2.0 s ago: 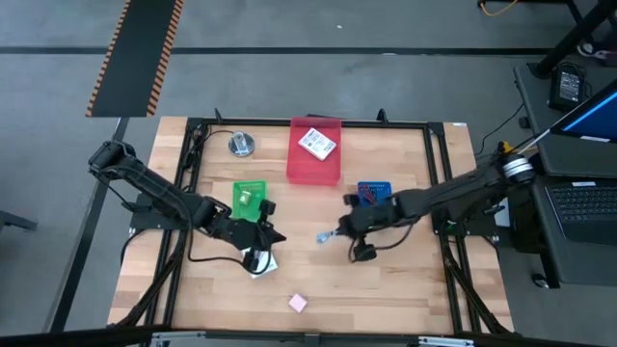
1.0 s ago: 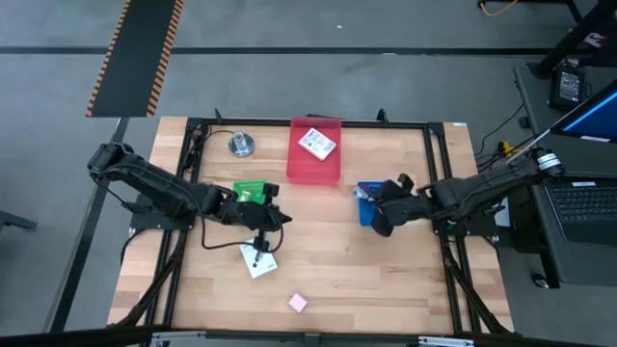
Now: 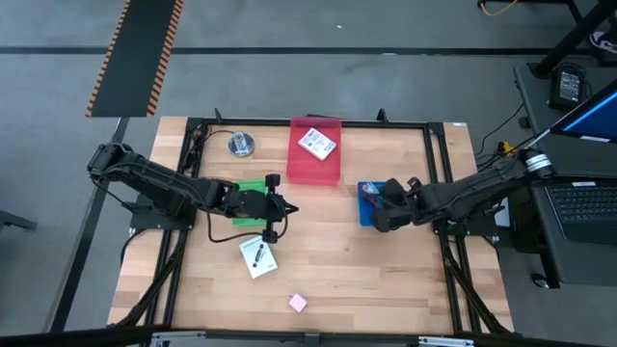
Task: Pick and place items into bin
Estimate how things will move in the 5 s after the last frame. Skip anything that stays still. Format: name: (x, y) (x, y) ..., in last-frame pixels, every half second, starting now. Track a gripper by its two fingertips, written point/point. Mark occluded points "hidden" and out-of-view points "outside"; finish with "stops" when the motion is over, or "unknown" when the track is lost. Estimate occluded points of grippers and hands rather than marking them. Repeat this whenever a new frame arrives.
coiled white cable: (374, 192) (373, 197) (371, 203) (372, 206) hidden hidden (373, 211) stops
robot's left gripper: (298, 209)/(298, 209) (298, 209)/(298, 209) (298, 211)/(298, 211) (298, 211)/(298, 212) (297, 212)/(296, 212) (296, 213)/(296, 213) (284, 236)/(284, 236) (254, 246)/(254, 246) (240, 251)/(241, 251) (240, 248)/(240, 248) (242, 246)/(242, 246)
robot's right gripper: (384, 200)/(384, 200) (382, 204)/(382, 204) (381, 206)/(381, 206) (379, 209)/(383, 206) (370, 202)/(374, 196) (343, 215)/(345, 207) (327, 234)/(327, 226) (308, 240)/(307, 231) (296, 248)/(293, 240) stops

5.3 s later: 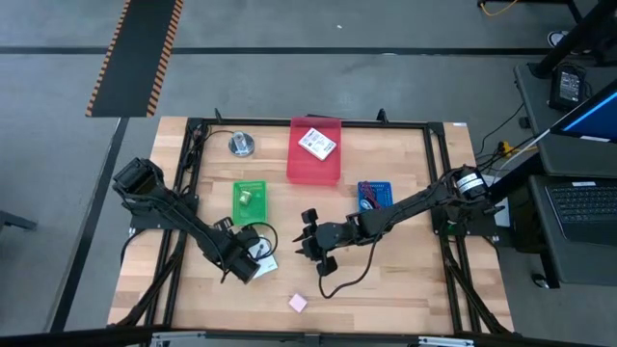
robot's right gripper: (296, 251)/(293, 243) (297, 256)/(294, 248) (297, 257)/(295, 249) (297, 257)/(295, 249) (297, 257)/(295, 249) (297, 257)/(295, 249) (298, 257)/(295, 249) (298, 257)/(295, 249) (298, 257)/(295, 249) (298, 262)/(296, 254) (294, 266)/(291, 259)

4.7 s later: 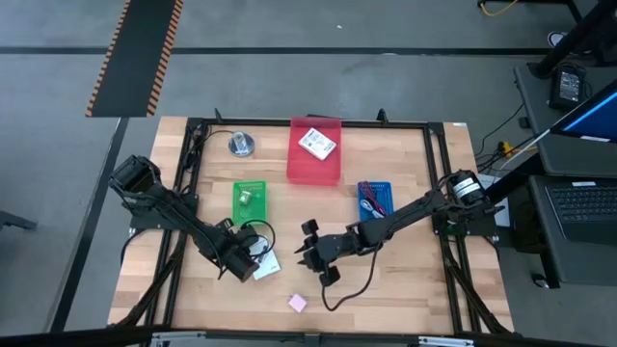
robot's right gripper: (298, 263)/(295, 255) (294, 267)/(291, 259) (289, 269)/(285, 263) (286, 269)/(282, 264) (285, 274)/(281, 268) (286, 275)/(282, 270) (285, 278)/(280, 273) (288, 274)/(284, 269) (291, 273)/(287, 267) (290, 268)/(286, 262) (284, 260)/(279, 255)

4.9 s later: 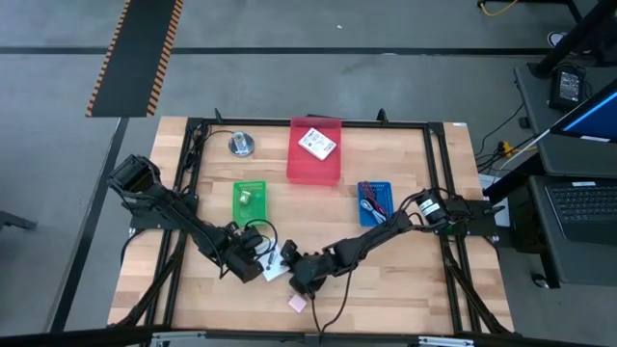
flat white package with black print: (273, 260) (273, 255) (281, 246) (288, 237) (296, 227) (303, 206) (309, 184) (316, 163) stops
robot's left gripper: (253, 252)/(253, 252) (257, 261)/(257, 261) (256, 259)/(256, 259) (256, 258)/(256, 258) (259, 251)/(259, 251) (265, 240)/(265, 240) (268, 230)/(268, 231) (270, 225)/(270, 225) stops
robot's right gripper: (284, 262)/(280, 257) (282, 251)/(278, 247) (282, 251)/(280, 248) (289, 246)/(289, 245) (303, 226)/(303, 225) (319, 192)/(319, 192) (324, 166)/(324, 165) (323, 162)/(323, 161) (320, 159)/(320, 158) (323, 160)/(321, 156) (328, 154)/(327, 149)

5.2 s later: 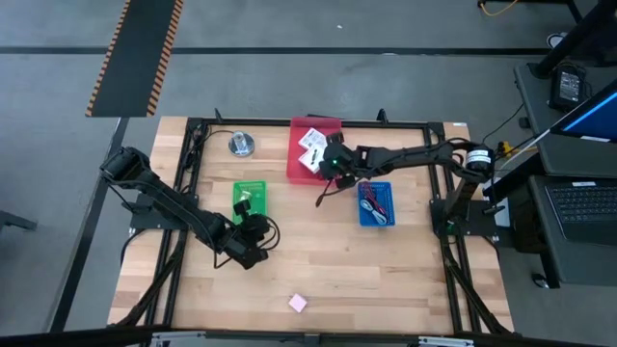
robot's left gripper: (270, 226)/(270, 226) (270, 227)/(270, 227) (270, 227)/(270, 227) (270, 226)/(270, 227) (283, 235)/(283, 236) (294, 244)/(292, 254) (295, 236)/(293, 253) (300, 253)/(295, 270) (300, 284)/(293, 300) (301, 297)/(294, 313) (301, 293)/(295, 308)
robot's right gripper: (328, 159)/(327, 154) (324, 164)/(323, 159) (329, 163)/(328, 158) (329, 164)/(329, 163) (341, 190)/(341, 190) (346, 200)/(346, 200) (346, 208)/(346, 208) (357, 219)/(357, 219) stops

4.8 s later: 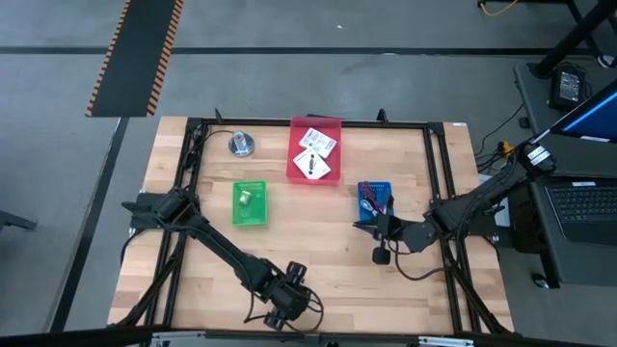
robot's left gripper: (302, 294)/(295, 310) (300, 293)/(294, 309) (300, 295)/(293, 309) (295, 290)/(288, 302) (286, 270)/(280, 281) (279, 259)/(274, 271) (258, 225)/(258, 238) (252, 202)/(256, 213) (249, 195)/(254, 206) (250, 202)/(254, 212) (251, 204)/(255, 214)
robot's right gripper: (354, 224)/(354, 224) (354, 223)/(354, 223) (354, 223)/(354, 223) (354, 223)/(354, 223) (354, 223)/(354, 223) (354, 223)/(354, 223) (354, 222)/(354, 222) (352, 213)/(352, 213) stops

